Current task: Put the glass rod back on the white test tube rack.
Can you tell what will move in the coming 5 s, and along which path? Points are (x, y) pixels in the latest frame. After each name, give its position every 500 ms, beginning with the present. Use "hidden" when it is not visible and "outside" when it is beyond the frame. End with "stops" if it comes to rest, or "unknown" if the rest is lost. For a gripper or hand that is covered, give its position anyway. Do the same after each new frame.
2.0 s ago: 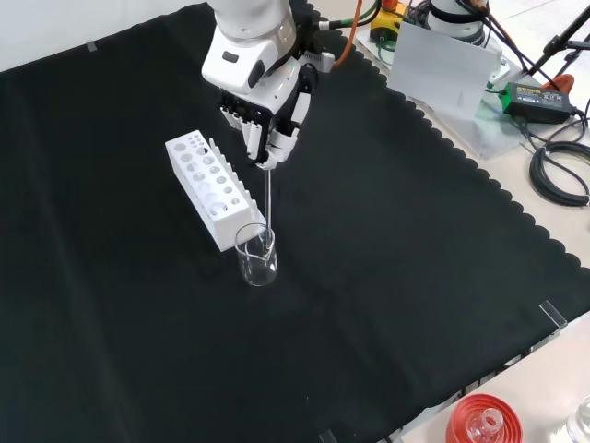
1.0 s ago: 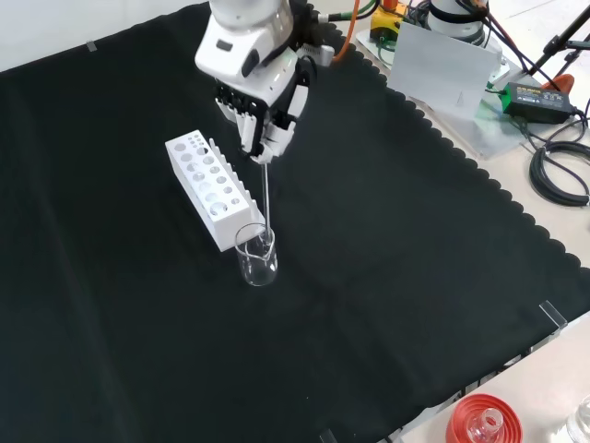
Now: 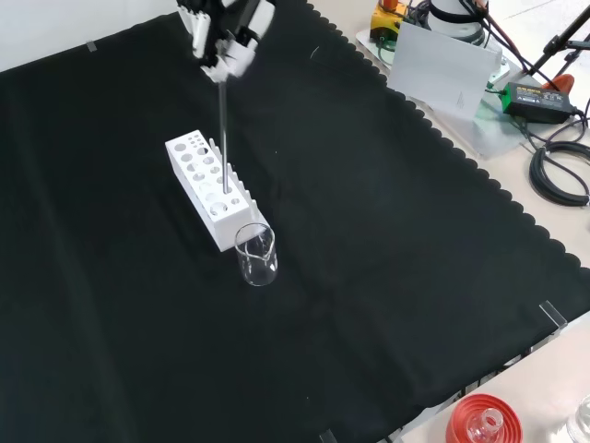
glass rod: (223, 127) (197, 100) (182, 84) (177, 75) (180, 70) (190, 68) (201, 70) (204, 72) (205, 88) (202, 97) (199, 101)
robot's hand: (228, 70) (198, 43) (181, 29) (174, 23) (176, 20) (190, 19) (198, 19) (203, 21) (204, 40) (199, 52) (194, 52)

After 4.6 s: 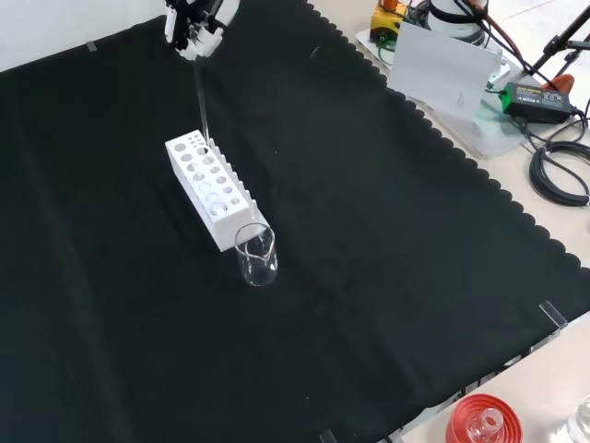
glass rod: (201, 99) (199, 101) (196, 104) (196, 110) (197, 121) (196, 137) (193, 136) stops
robot's hand: (198, 51) (193, 53) (191, 56) (190, 63) (191, 83) (186, 106) (180, 107) (178, 104) (176, 101) (178, 98) (187, 90)

